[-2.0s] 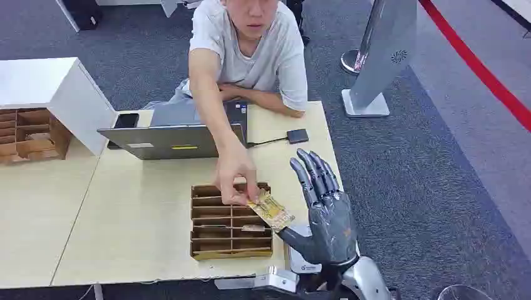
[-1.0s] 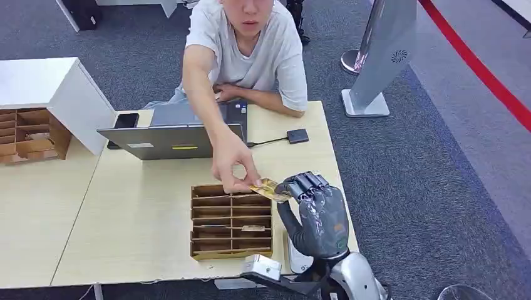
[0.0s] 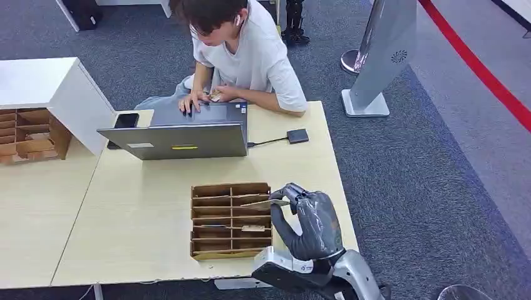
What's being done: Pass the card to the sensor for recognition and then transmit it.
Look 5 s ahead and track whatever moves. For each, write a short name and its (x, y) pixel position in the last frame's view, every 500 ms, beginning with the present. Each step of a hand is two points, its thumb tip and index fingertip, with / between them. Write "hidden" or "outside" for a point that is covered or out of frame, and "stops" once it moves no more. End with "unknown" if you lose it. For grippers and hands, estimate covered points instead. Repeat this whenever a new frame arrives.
yellow printed card: (265, 203) (274, 217) (300, 247) (320, 270) (317, 263) (314, 256) (312, 250) (311, 248) (311, 246) (311, 245) (311, 242)
grey robot hand: (275, 207)/(272, 197) (285, 219)/(282, 208) (312, 247)/(309, 236) (333, 268)/(330, 256) (330, 262)/(326, 250) (326, 255)/(323, 243) (324, 250)/(320, 237) (324, 247)/(320, 235) (323, 244)/(320, 231) (322, 240)/(319, 227) (323, 236)/(319, 224)

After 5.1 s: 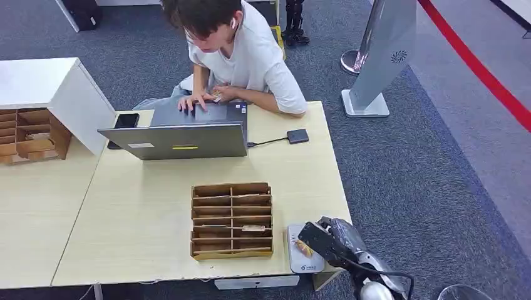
yellow printed card: (311, 241) (318, 229) (321, 214) (325, 199) (325, 186) (315, 175) (295, 170) (269, 156) (241, 118) (213, 80) (210, 77)
grey robot hand: (323, 235)/(319, 223) (326, 232)/(319, 219) (328, 217)/(325, 205) (331, 202)/(331, 191) (331, 189)/(332, 178) (323, 179)/(323, 169) (304, 174)/(304, 163) (285, 177)/(288, 157) (274, 185)/(283, 145) (264, 193)/(278, 133) (260, 209)/(280, 136)
human hand on the left: (213, 99)/(206, 110) (212, 99)/(199, 114) (213, 94)/(205, 99) (215, 89)/(212, 84) (229, 102)/(239, 99) (259, 141)/(284, 147) (274, 169)/(294, 166) (264, 158)/(276, 152) (232, 119)/(241, 110) (200, 81)/(206, 69) (202, 76)/(203, 71)

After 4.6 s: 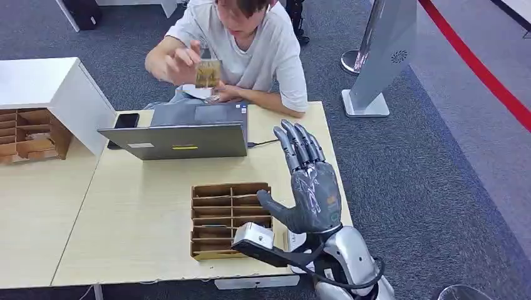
yellow printed card: (207, 73) (211, 78) (214, 83) (217, 85) (221, 81) (222, 79) (221, 75) (221, 84) (221, 94) stops
grey robot hand: (261, 195)/(277, 130) (259, 213)/(281, 138) (258, 230)/(284, 145) (252, 242)/(277, 158) (245, 245)/(250, 177) (241, 247)/(227, 189) (238, 248)/(220, 192) (246, 246)/(227, 193) (244, 249)/(222, 199) (243, 252)/(220, 201) (240, 248)/(222, 210)
human hand on the left: (194, 73)/(199, 61) (203, 77)/(205, 74) (213, 81)/(210, 88) (220, 81)/(213, 94) (223, 78)/(213, 90) (223, 74)/(214, 87) (222, 67)/(211, 81) (222, 80)/(213, 91) (220, 89)/(214, 101) (221, 89)/(214, 100) (222, 85)/(215, 97)

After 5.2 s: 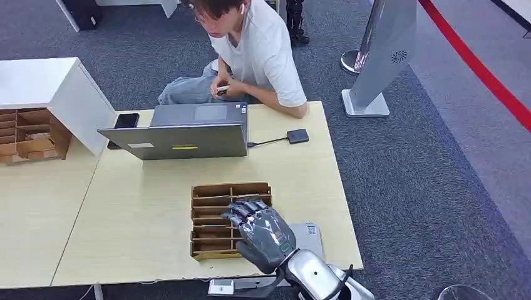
yellow printed card: hidden hidden hidden hidden (253, 228) (253, 229) (254, 229) (254, 227) (251, 220) (244, 210) (246, 211)
grey robot hand: (239, 245)/(223, 215) (241, 246)/(227, 221) (243, 246)/(231, 225) (247, 247)/(238, 225) (249, 243)/(242, 223) (252, 239)/(246, 224) (253, 234)/(249, 224) (253, 231)/(250, 221) (251, 224)/(249, 213) (252, 215)/(247, 205) (256, 209)/(246, 201)
human hand on the left: (222, 83)/(216, 95) (218, 83)/(213, 95) (214, 83)/(210, 95) (213, 81)/(210, 92) (218, 81)/(218, 90) (218, 84)/(220, 93) (217, 86)/(215, 97) (221, 84)/(222, 94) (212, 84)/(211, 94) (191, 76)/(188, 84) (194, 87)/(190, 98)

